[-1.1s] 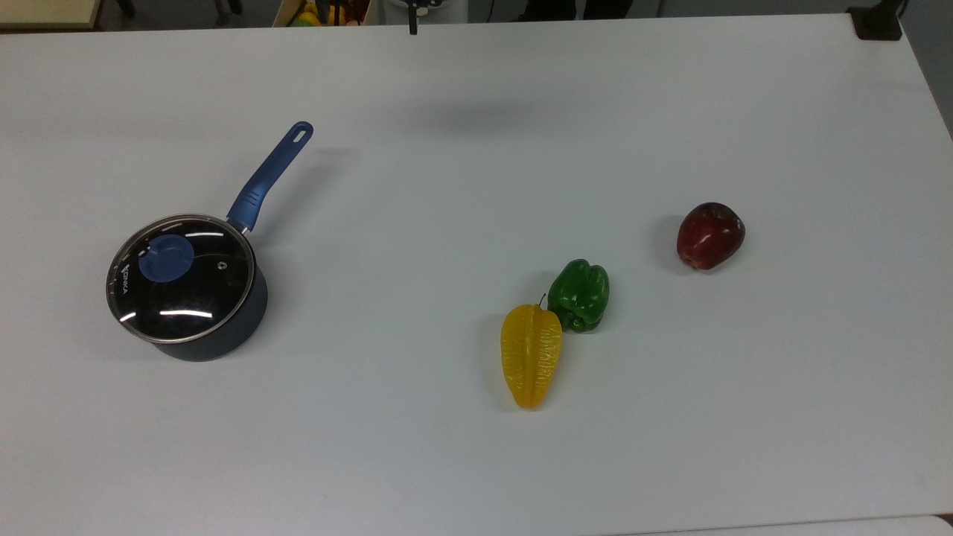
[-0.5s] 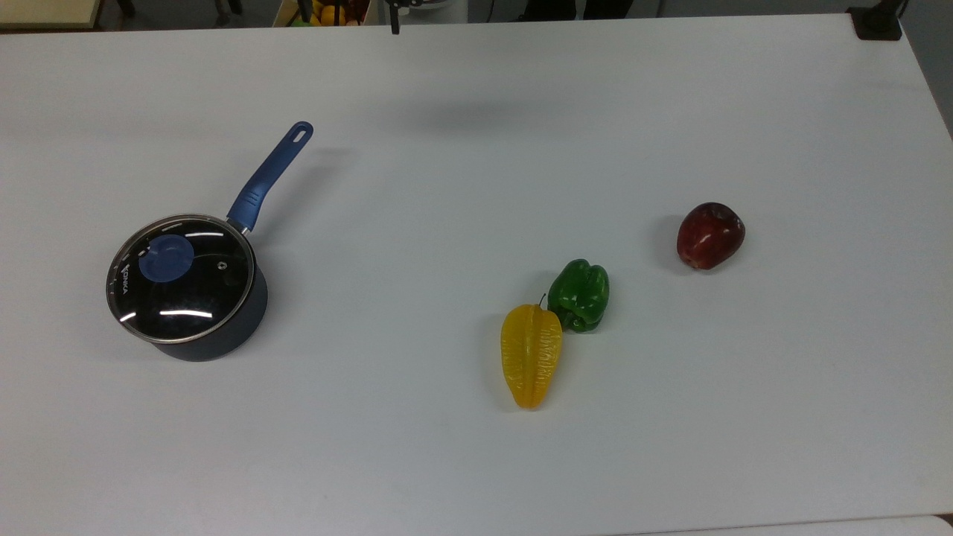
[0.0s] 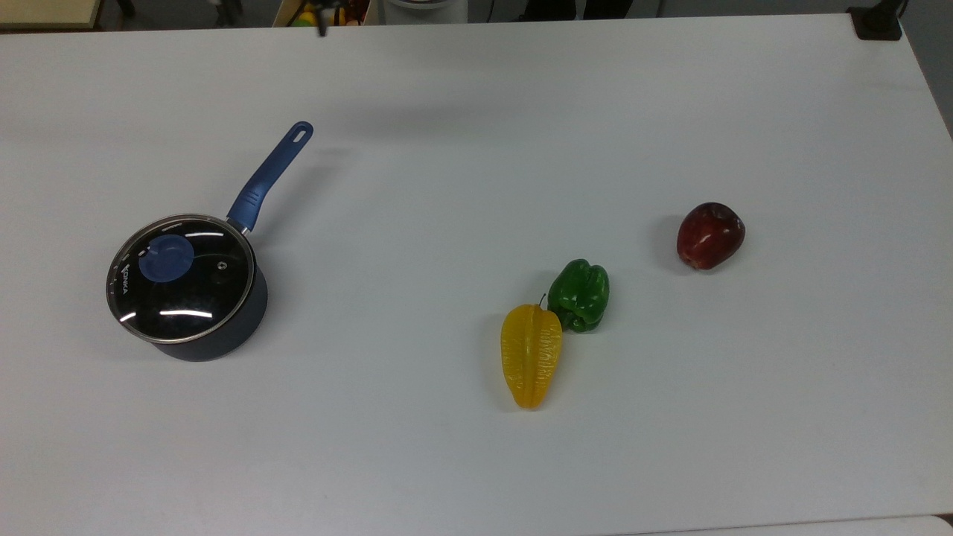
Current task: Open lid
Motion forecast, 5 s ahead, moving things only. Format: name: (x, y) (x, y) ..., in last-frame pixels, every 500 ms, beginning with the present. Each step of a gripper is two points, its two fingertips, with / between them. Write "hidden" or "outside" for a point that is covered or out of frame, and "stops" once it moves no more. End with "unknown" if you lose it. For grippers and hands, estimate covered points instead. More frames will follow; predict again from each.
glass lid with blue knob: (180, 277) (180, 277) (180, 277) (180, 277) (180, 277) (181, 277) (185, 280) (178, 277) (123, 233) (50, 177) (63, 200)
gripper: (232, 23)/(314, 34) (121, 102)/(196, 121) (98, 183)/(168, 205) (122, 232)/(190, 252) (127, 246)/(195, 265) (142, 255)/(201, 270) (153, 261)/(197, 272) (146, 255)/(190, 267) (78, 205)/(122, 220) (18, 154)/(55, 171) (35, 178)/(69, 194)

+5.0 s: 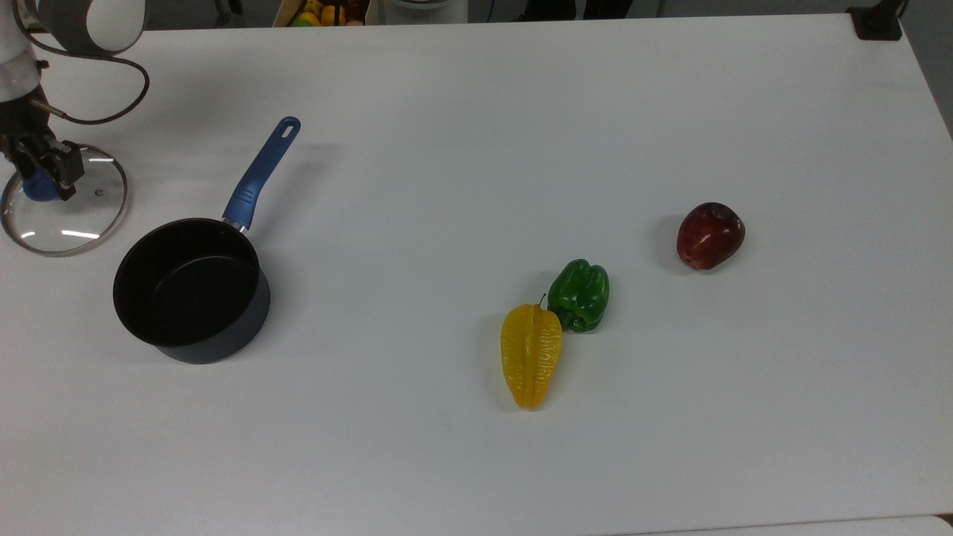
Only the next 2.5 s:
gripper: (34, 177)/(68, 193) (34, 183)/(70, 200) (15, 176)/(70, 201) (64, 153)/(138, 172) (268, 118)/(350, 126) (317, 14)/(401, 21)

